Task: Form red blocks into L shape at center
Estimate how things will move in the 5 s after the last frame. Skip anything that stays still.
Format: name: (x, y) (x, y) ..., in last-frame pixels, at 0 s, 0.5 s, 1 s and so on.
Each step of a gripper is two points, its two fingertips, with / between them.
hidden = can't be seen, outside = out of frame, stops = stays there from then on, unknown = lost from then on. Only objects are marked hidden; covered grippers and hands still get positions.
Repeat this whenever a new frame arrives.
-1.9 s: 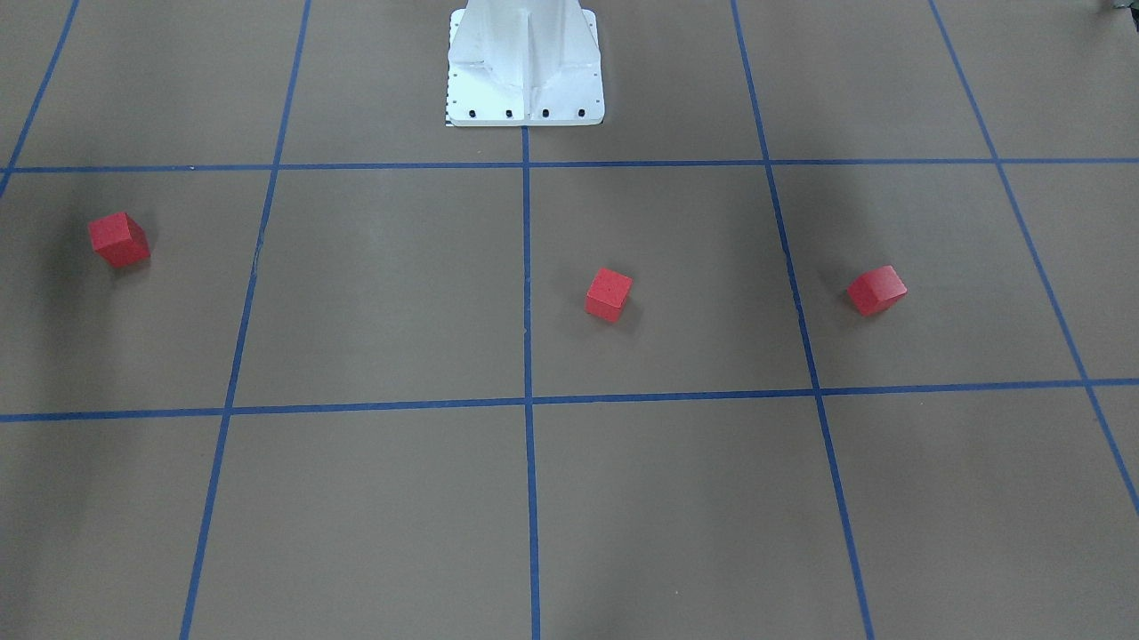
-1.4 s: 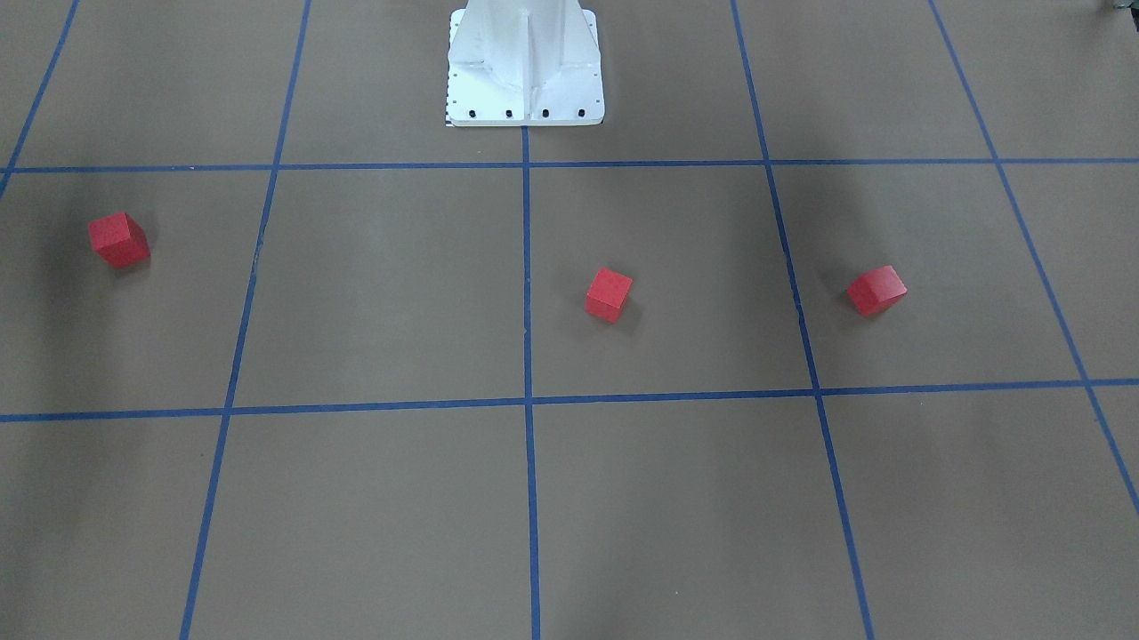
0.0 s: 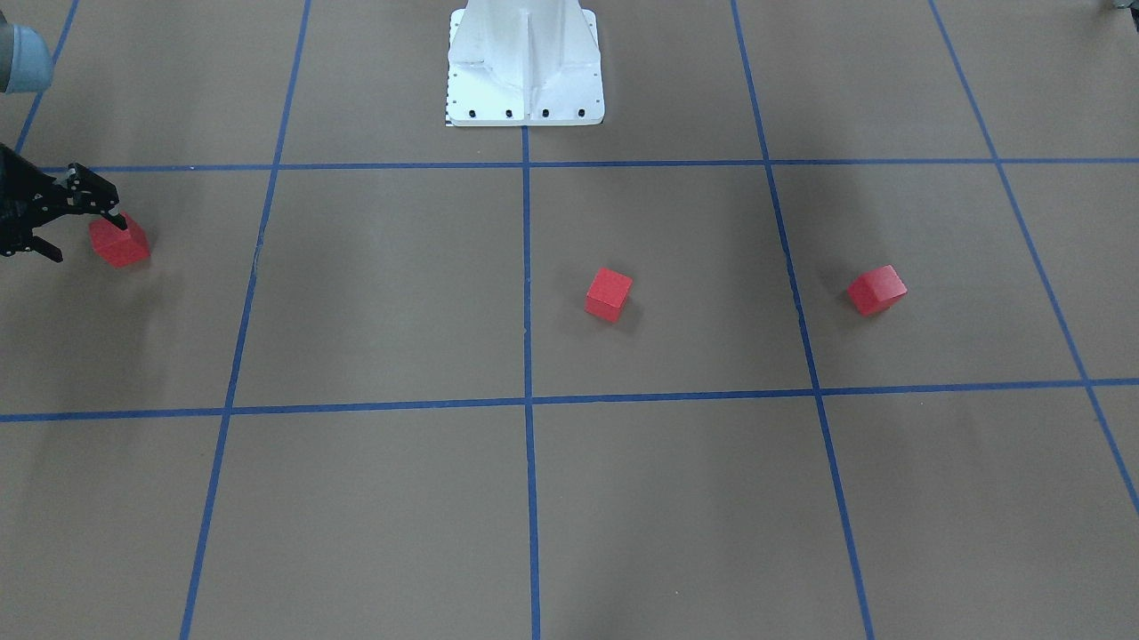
red cube: (119, 240) (122, 240) (125, 240) (183, 253) (310, 273) (456, 281) (513, 281) (530, 281) stops
robot's left gripper: outside outside outside outside outside outside/(1135, 209) (1073, 251)/(1019, 254) (869, 266)/(826, 293) (731, 255)/(697, 294) (670, 249)/(635, 287) (637, 245)/(602, 284)
robot's right gripper: (125, 229)/(65, 259) (143, 229)/(84, 256) (139, 239)/(100, 256) (190, 252)/(154, 267) (392, 276)/(352, 284) (517, 288)/(479, 290) (542, 286)/(506, 287) (549, 285)/(512, 285) (556, 276)/(496, 276) (403, 296)/(336, 301) (309, 322)/(238, 329)

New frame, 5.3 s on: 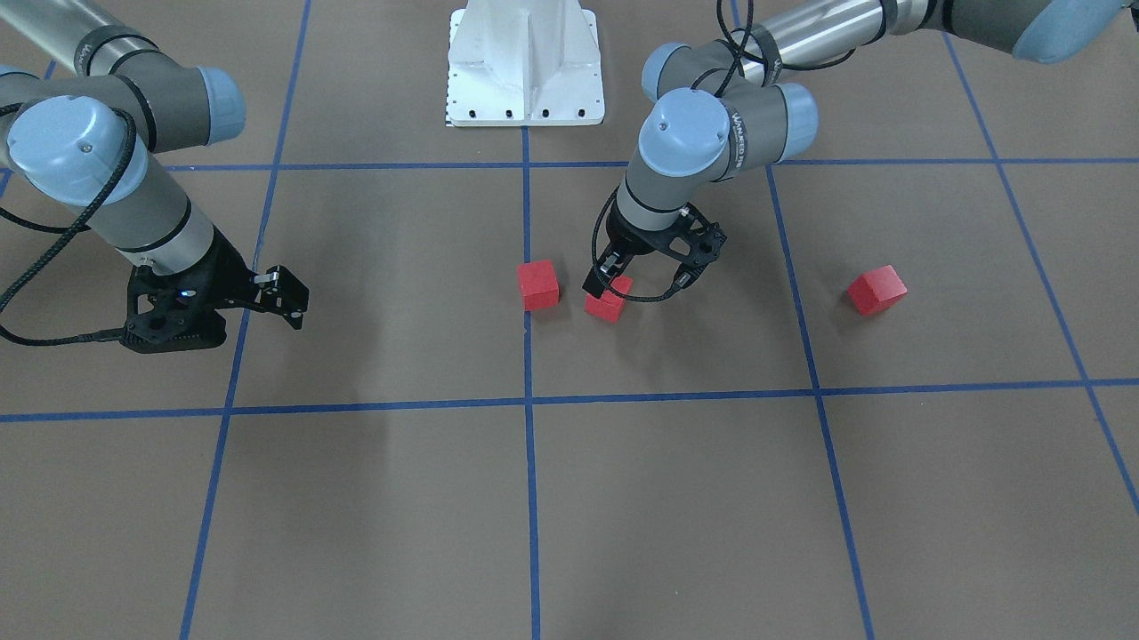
red cube: (609, 295) (607, 297) (607, 297) (605, 298) (602, 300) (579, 314) (558, 323) (544, 322) (543, 315) stops
robot's left gripper: (629, 253)/(595, 293) (630, 261)/(596, 303) (626, 268)/(593, 311) (623, 275)/(593, 314) (615, 285)/(593, 308) (604, 299)/(569, 307) (571, 322)/(534, 328) (558, 315)/(522, 321) (556, 308)/(521, 314) stops

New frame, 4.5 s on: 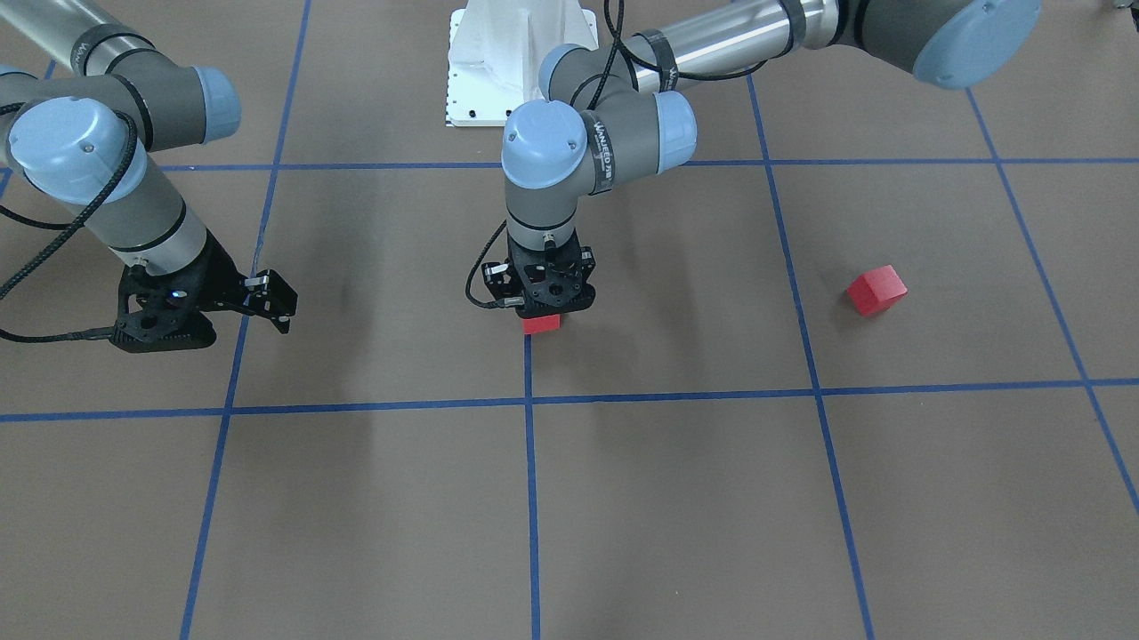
robot's left gripper: (554, 303)/(518, 308) (553, 301)/(518, 307) (556, 301)/(520, 307) (556, 300)/(521, 307) (569, 295)/(510, 305) (570, 291)/(508, 300) (576, 293)/(515, 303) stops

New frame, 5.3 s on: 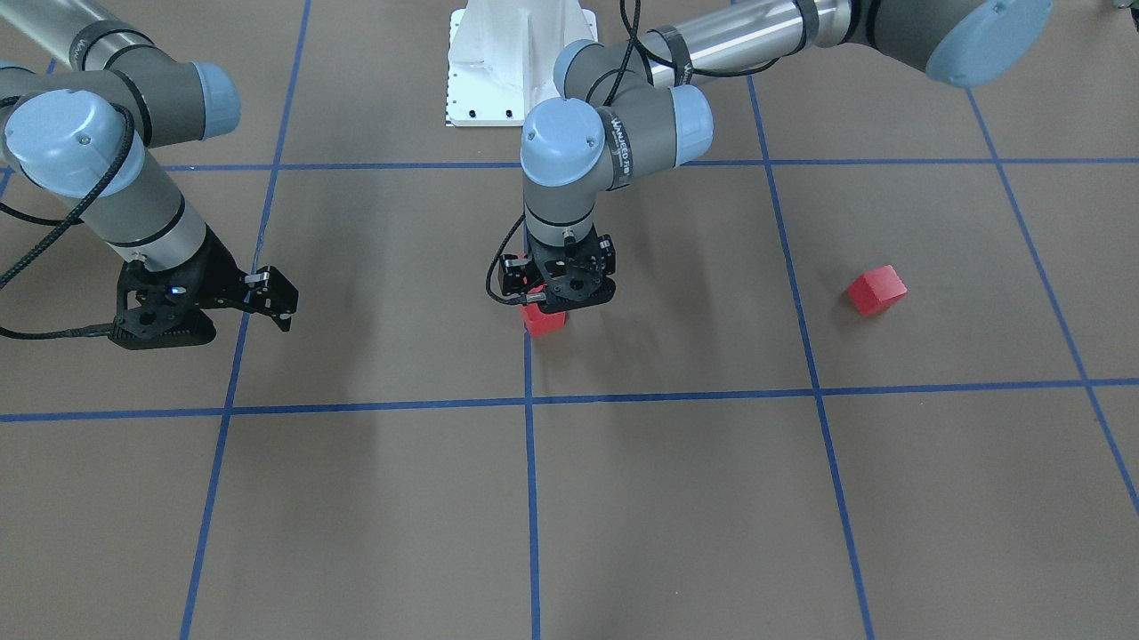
red cube: (876, 290) (876, 290) (876, 290) (876, 290) (876, 290) (876, 290) (876, 290) (876, 290) (876, 290) (859, 288) (833, 285)
robot's left gripper: (586, 290)/(526, 301) (578, 285)/(517, 297) (557, 293)/(505, 301) (576, 316)/(535, 322) (736, 306)/(694, 310) (918, 284)/(870, 287) (962, 282)/(906, 294) (928, 307)/(878, 324) (921, 304)/(872, 321) (902, 298)/(858, 315) (891, 295)/(858, 310)
robot's right gripper: (285, 327)/(213, 333) (285, 327)/(213, 332) (283, 327)/(211, 333) (262, 336)/(188, 340) (252, 338)/(178, 341) (241, 339)/(168, 343) (242, 338)/(169, 343) (245, 338)/(173, 344) stops

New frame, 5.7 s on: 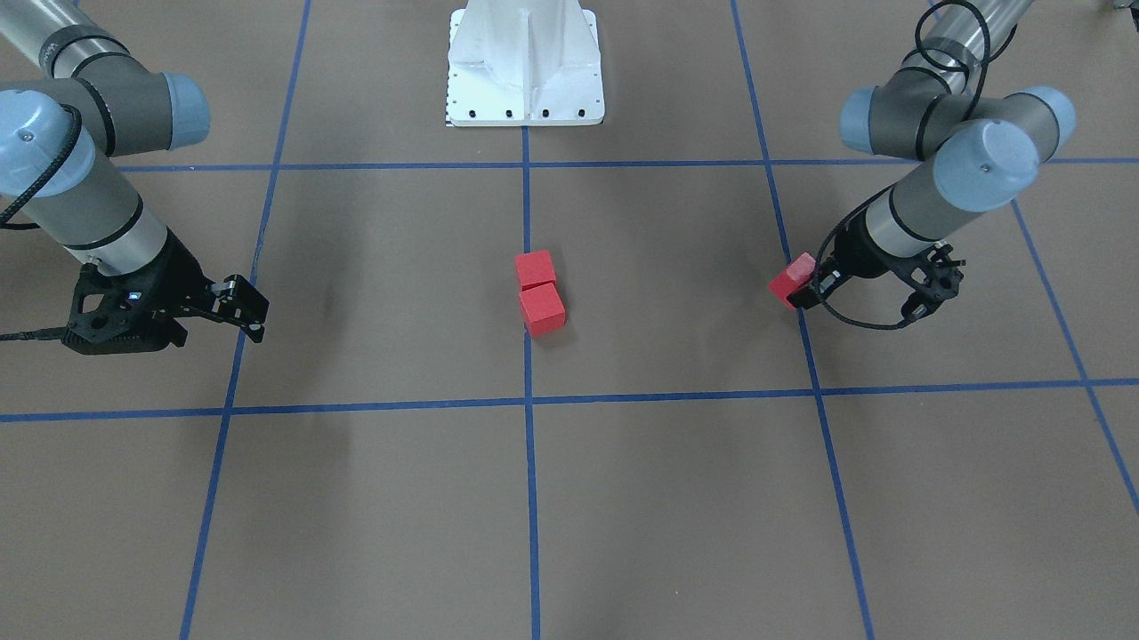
red cube: (797, 281) (734, 286) (672, 291) (609, 297) (597, 297) (589, 297) stops
robot's left gripper: (814, 282)/(793, 303) (694, 271)/(682, 300) (648, 273)/(649, 307) (612, 284)/(619, 318) (598, 285)/(609, 316) (591, 283)/(604, 313) (583, 284)/(596, 314) (581, 284)/(593, 314) (580, 284)/(593, 314) (579, 280)/(595, 318) (575, 268)/(595, 320)
robot's right gripper: (258, 338)/(187, 342) (275, 336)/(204, 339) (310, 328)/(242, 331) (358, 314)/(292, 318) (388, 302)/(322, 309) stops

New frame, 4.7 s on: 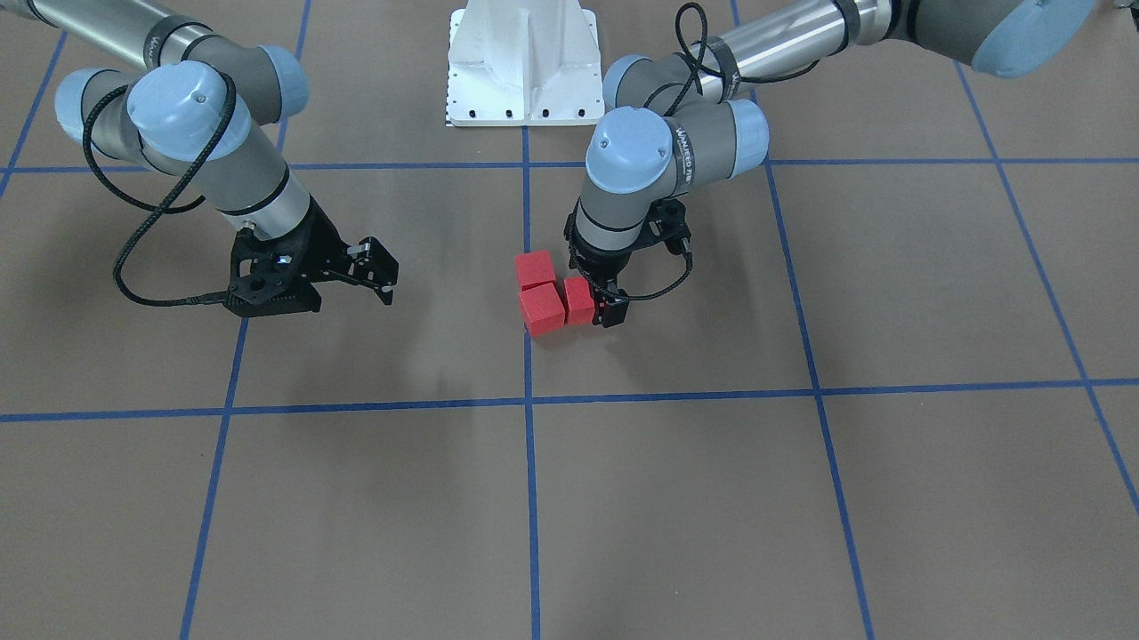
robot's left gripper: (576, 271)/(597, 322) (575, 262)/(595, 316) (601, 239)/(606, 294) (630, 210)/(606, 251) (644, 208)/(607, 242) (660, 222)/(616, 252) (655, 255)/(611, 287) (657, 264)/(613, 298) (649, 265)/(605, 298) stops

